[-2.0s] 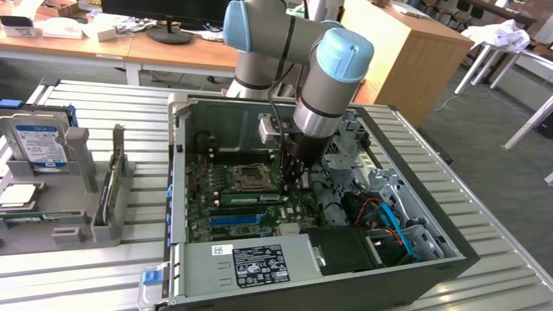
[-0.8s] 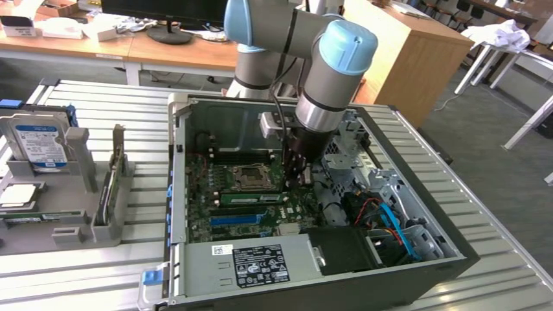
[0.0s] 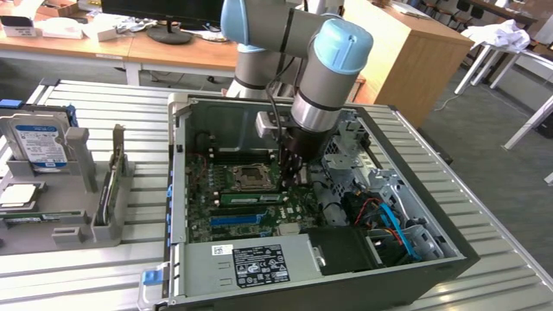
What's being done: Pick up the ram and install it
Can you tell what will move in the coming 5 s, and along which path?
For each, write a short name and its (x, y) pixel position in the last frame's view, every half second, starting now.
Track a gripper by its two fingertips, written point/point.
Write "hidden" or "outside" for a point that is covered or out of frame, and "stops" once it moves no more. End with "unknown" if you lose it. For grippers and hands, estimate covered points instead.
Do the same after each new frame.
gripper: (281, 190)/(281, 190) (277, 189)/(277, 189) (272, 189)/(272, 189) (267, 188)/(267, 188) (263, 188)/(263, 188) (259, 187)/(259, 188) (257, 188)/(257, 188) (255, 188)/(255, 188) (251, 188)/(251, 188) stops

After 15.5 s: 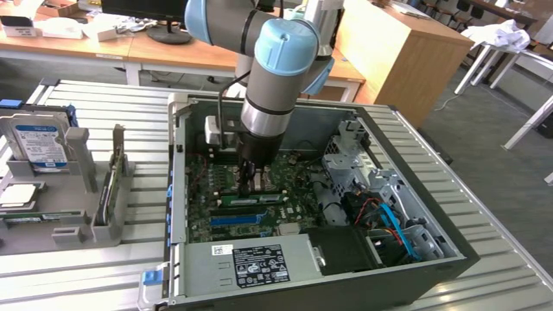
gripper: (242, 196)/(242, 197) (242, 196)/(242, 196) (243, 194)/(243, 194) (243, 191)/(243, 192) (244, 188)/(244, 188) (245, 184)/(245, 184) (246, 179)/(246, 180) (247, 175)/(247, 176) (248, 171)/(248, 172) (249, 167)/(249, 167) (250, 163)/(250, 164)

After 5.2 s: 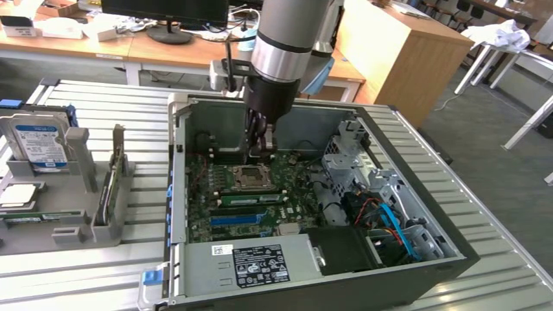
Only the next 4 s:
gripper: (250, 162)/(250, 163) (250, 162)/(250, 163) (253, 162)/(253, 163) (261, 163)/(261, 163) (266, 163)/(266, 163) stops

